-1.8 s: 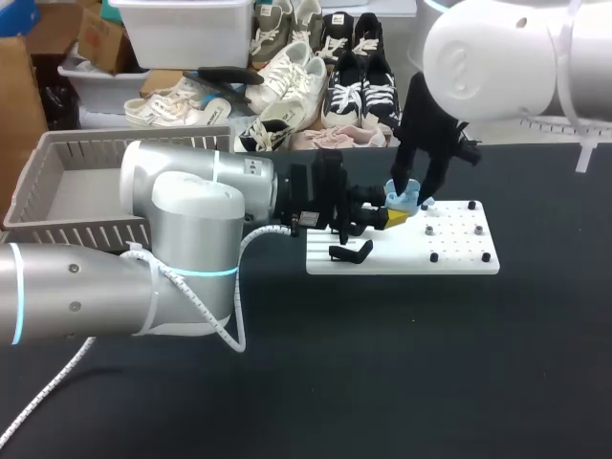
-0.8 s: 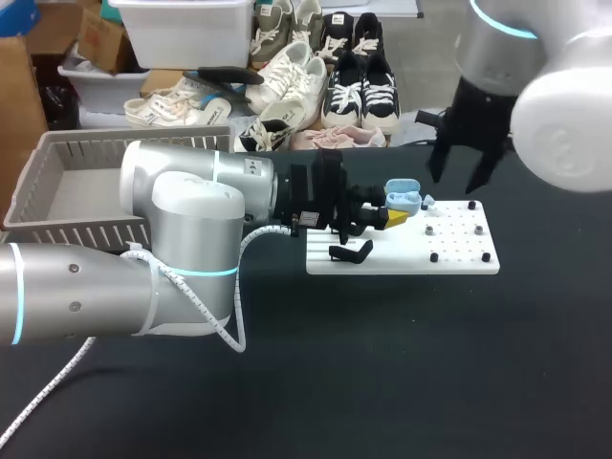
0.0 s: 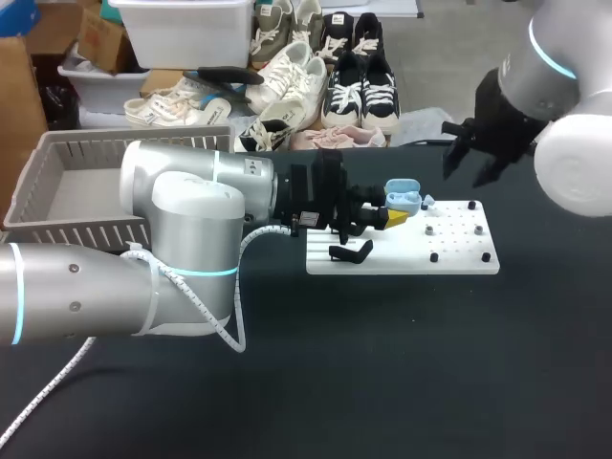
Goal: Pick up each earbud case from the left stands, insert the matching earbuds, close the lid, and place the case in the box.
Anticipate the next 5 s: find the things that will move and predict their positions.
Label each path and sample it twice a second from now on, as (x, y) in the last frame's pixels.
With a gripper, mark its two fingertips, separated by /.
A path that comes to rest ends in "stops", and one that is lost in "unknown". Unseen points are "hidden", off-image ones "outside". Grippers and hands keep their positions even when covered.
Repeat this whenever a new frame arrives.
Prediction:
robot's right gripper: (448, 176)/(473, 182) (443, 186)/(466, 195) (434, 194)/(455, 202) (431, 199)/(451, 208) (427, 200)/(446, 209) (422, 198)/(442, 207) (422, 200)/(441, 209) (420, 200)/(439, 209) (419, 201)/(436, 209) (423, 204)/(434, 209) (426, 205)/(433, 209)

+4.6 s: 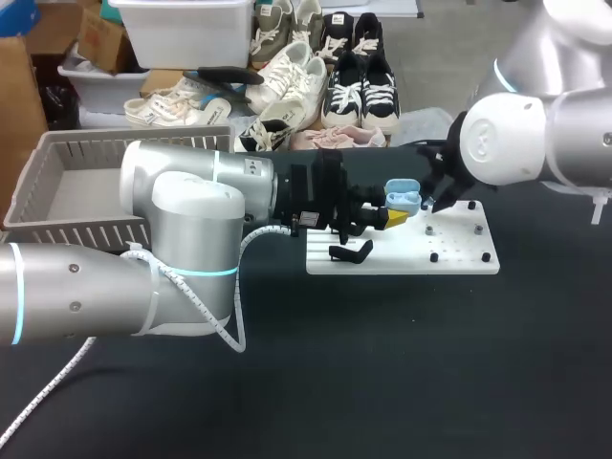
light blue earbud: (428, 203) (428, 202) (437, 190) (453, 171) (448, 150) (436, 160) (416, 179) (410, 184) (405, 187) (402, 190) (400, 192)
robot's right gripper: (424, 204)/(433, 209) (426, 205)/(433, 208) (433, 192)/(441, 196) (448, 174)/(456, 177) (442, 153)/(451, 155) (430, 164)/(440, 164) (412, 182)/(422, 182) (406, 188)/(415, 188) (404, 188)/(413, 187) (398, 193)/(407, 191) (396, 193)/(405, 192)

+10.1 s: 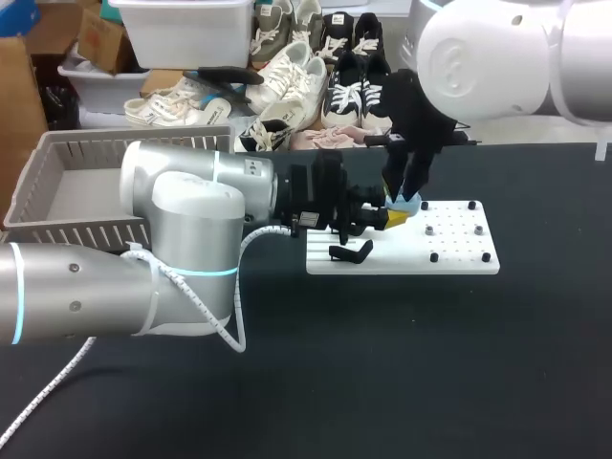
light blue earbud case: (403, 198) (403, 198) (403, 198) (403, 198) (403, 198) (403, 198) (403, 200) (400, 199) (390, 192) (310, 168) (217, 153)
robot's left gripper: (403, 202)/(405, 215) (403, 202)/(405, 215) (403, 202)/(406, 215) (403, 202)/(406, 215) (403, 202)/(406, 215) (403, 202)/(406, 215) (403, 202)/(406, 215) (403, 202)/(406, 215) (399, 199)/(402, 212) (315, 169)/(320, 182) (211, 152)/(219, 163)
robot's right gripper: (395, 198)/(404, 197) (395, 197)/(404, 196) (394, 198)/(405, 196) (390, 191)/(406, 188) (404, 161)/(421, 160) (406, 171)/(423, 171) (401, 184)/(418, 184) (403, 183)/(421, 183) (426, 161)/(447, 165) (446, 173)/(467, 178) (431, 168)/(453, 173)

